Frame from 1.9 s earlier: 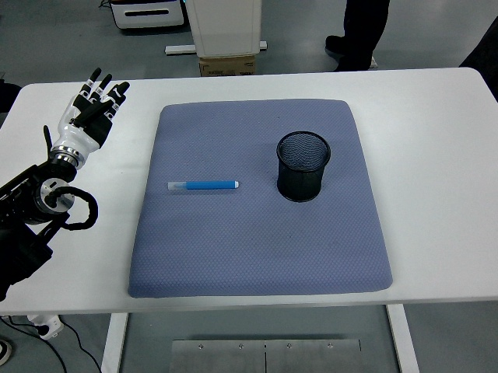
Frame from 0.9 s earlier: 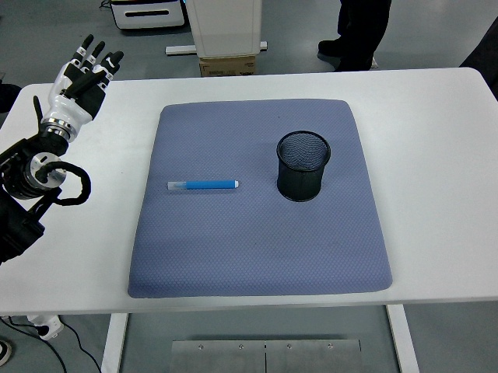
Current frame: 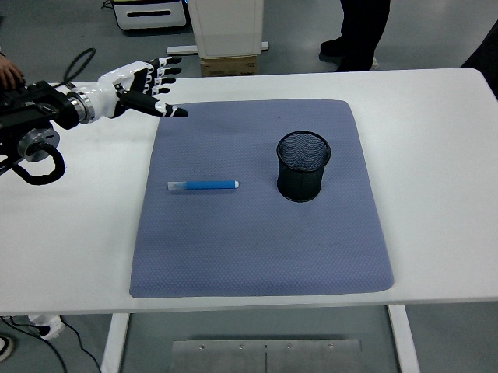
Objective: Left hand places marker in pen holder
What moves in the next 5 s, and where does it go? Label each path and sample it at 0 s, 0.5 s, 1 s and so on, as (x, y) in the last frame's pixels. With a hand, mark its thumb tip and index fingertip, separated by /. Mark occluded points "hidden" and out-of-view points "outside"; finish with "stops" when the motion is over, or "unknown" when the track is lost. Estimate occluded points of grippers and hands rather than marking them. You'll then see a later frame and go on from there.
blue marker: (203, 185) (203, 185) (203, 185) (203, 185) (203, 185) (203, 185) (203, 186) (203, 187) (204, 186) (207, 185) (211, 176)
black and white robot hand: (187, 113)/(180, 60) (185, 162)/(210, 101) (191, 194)/(226, 140) (191, 203)/(231, 153) (192, 206)/(230, 167) (195, 202)/(226, 177) (200, 197)/(224, 181) (202, 194)/(221, 183) (204, 191)/(220, 185) (206, 191)/(219, 187) (210, 182)/(222, 178)

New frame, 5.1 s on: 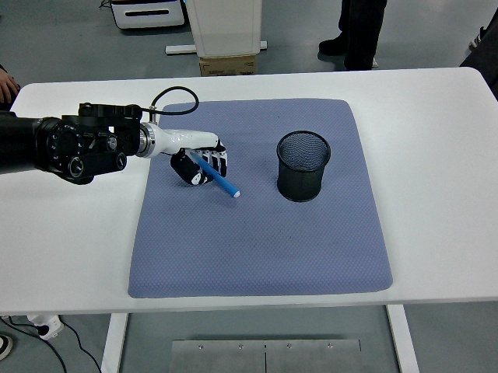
blue marker: (212, 173) (228, 151) (252, 118) (299, 110) (328, 112) (347, 115) (350, 130) (346, 134) (341, 137) (310, 156) (303, 160)
black and white robot hand: (211, 179)/(223, 175) (227, 158)/(240, 152) (251, 125)/(264, 118) (295, 114)/(310, 106) (325, 118)/(340, 109) (346, 121)/(359, 109) (350, 136)/(361, 123) (348, 139)/(357, 126) (345, 139)/(354, 120) (337, 126)/(331, 72) (258, 81)/(241, 25)

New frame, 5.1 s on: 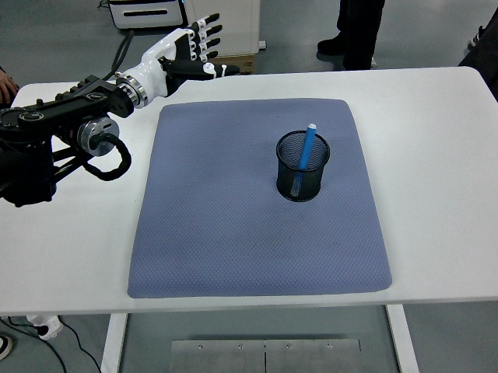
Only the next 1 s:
black and white robot hand: (238, 70)/(219, 16) (135, 76)/(103, 48) (87, 83)/(57, 63)

